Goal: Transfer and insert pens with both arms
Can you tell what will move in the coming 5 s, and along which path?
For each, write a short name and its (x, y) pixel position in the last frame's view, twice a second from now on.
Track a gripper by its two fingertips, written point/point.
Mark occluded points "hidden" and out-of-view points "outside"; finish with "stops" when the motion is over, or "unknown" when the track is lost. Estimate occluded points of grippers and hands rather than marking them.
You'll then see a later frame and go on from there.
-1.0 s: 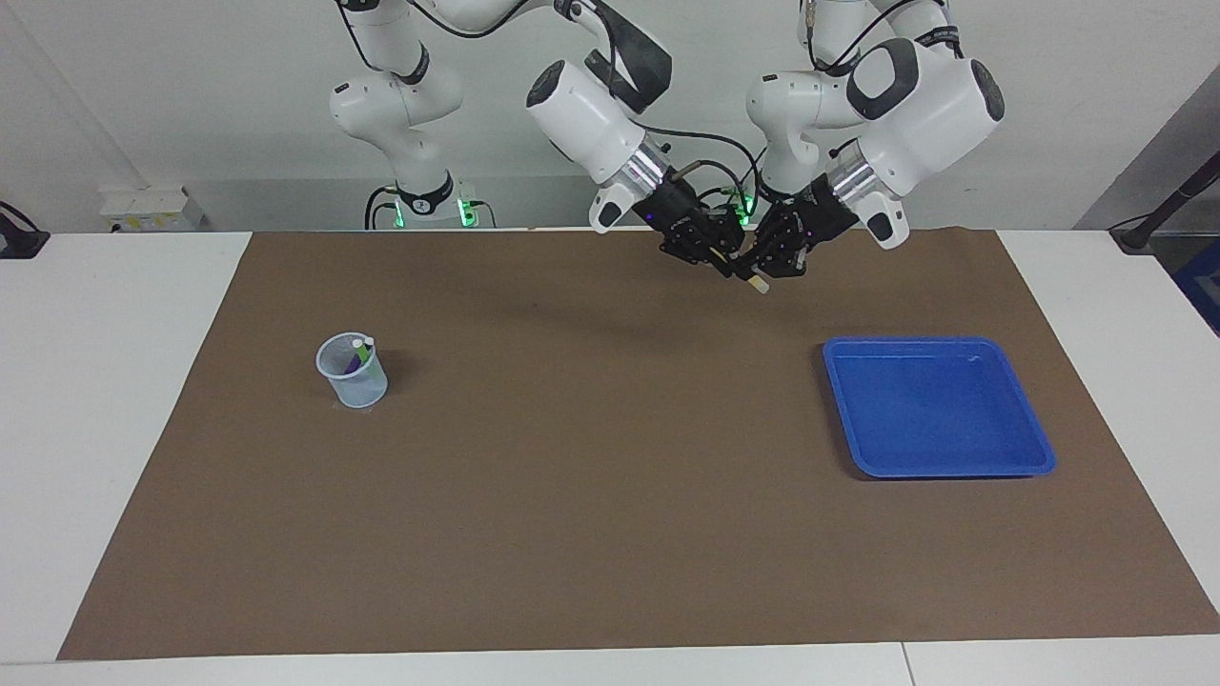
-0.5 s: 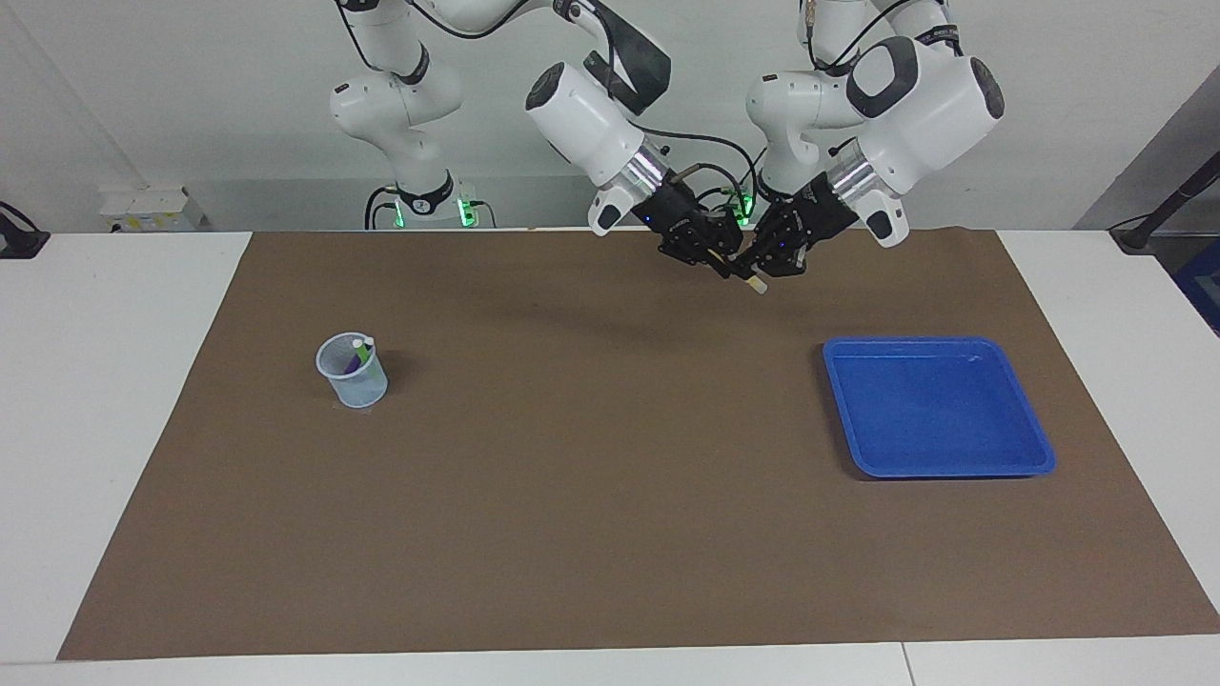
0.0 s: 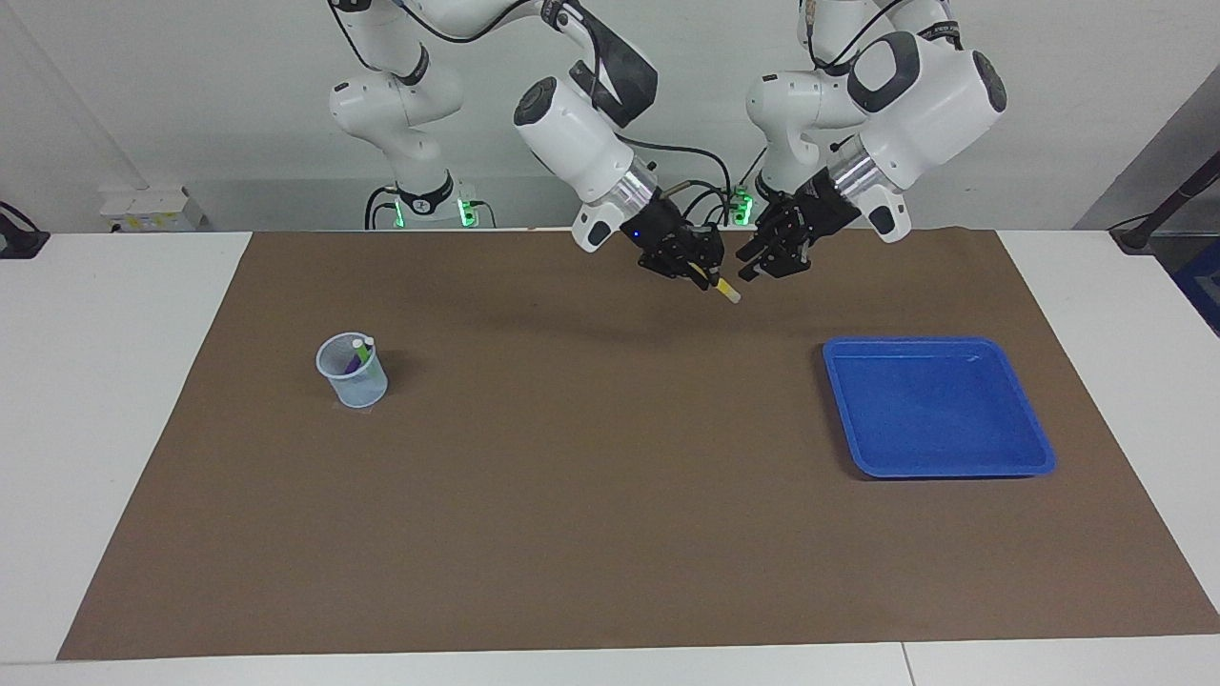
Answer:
yellow pen: (713, 280) (573, 289) (454, 301) (392, 323) (337, 344) (349, 364) stops
green pen: (364, 364) (364, 364) (364, 364) (364, 364) (364, 364) (356, 371) (344, 370) stops
robot's left gripper: (744, 277)/(741, 259) (754, 277)/(758, 264) (800, 271)/(823, 267) (844, 264)/(896, 258) (887, 264)/(940, 255) (907, 259)/(959, 250) (928, 251)/(981, 242) (919, 257)/(976, 248) (920, 267)/(979, 257) stops
robot's right gripper: (700, 292)/(710, 289) (586, 305)/(598, 302) (403, 324)/(415, 318) (343, 348)/(354, 341) (333, 351)/(344, 344) (318, 360)/(356, 338) (317, 326)/(373, 296) (327, 274)/(389, 253) (336, 258)/(400, 242) (342, 258)/(405, 245) (318, 259)/(382, 249)

